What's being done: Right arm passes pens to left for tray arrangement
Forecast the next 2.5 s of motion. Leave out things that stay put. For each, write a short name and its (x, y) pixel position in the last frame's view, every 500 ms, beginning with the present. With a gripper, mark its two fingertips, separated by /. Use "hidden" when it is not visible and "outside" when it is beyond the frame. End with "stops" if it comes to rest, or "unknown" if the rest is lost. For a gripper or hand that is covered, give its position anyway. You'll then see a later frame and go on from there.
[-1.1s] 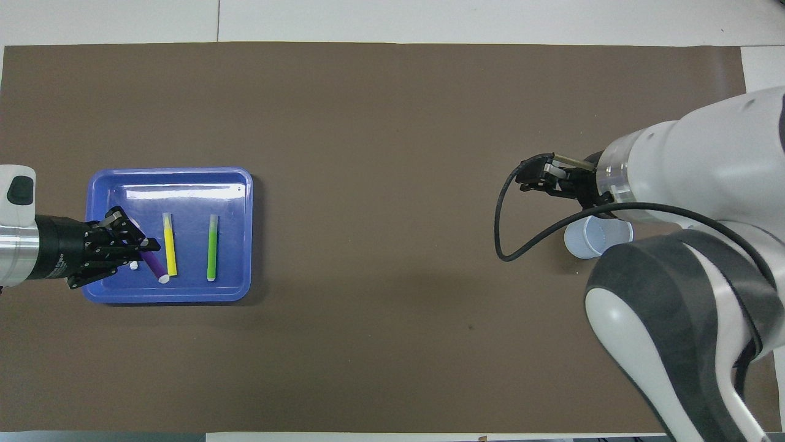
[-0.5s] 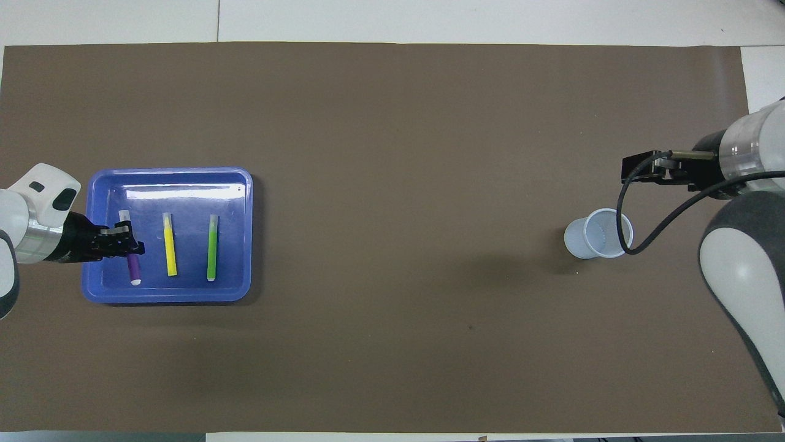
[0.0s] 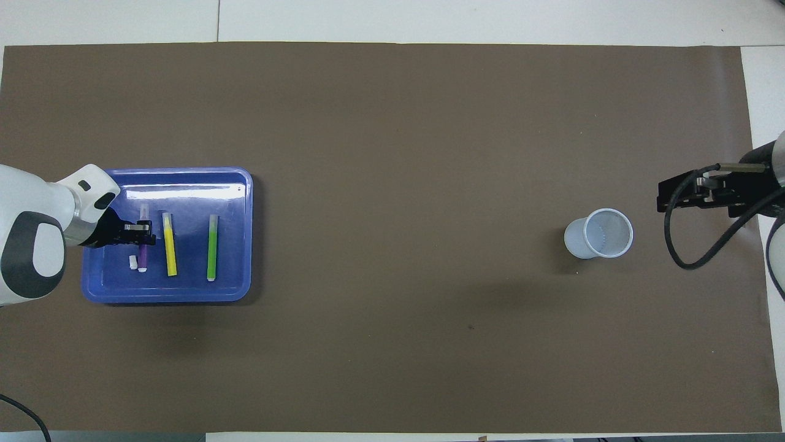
robot's left gripper: (150, 238)/(142, 239) (154, 232)/(122, 236) (143, 210)/(97, 216) (121, 230)/(60, 234) (111, 242)/(43, 246) (118, 237)/(48, 240)
robot's right gripper: (731, 205)/(663, 201) (729, 209)/(661, 206) (734, 209)/(665, 206) (747, 197)/(678, 192) (754, 195)/(683, 190) (753, 193)/(682, 188)

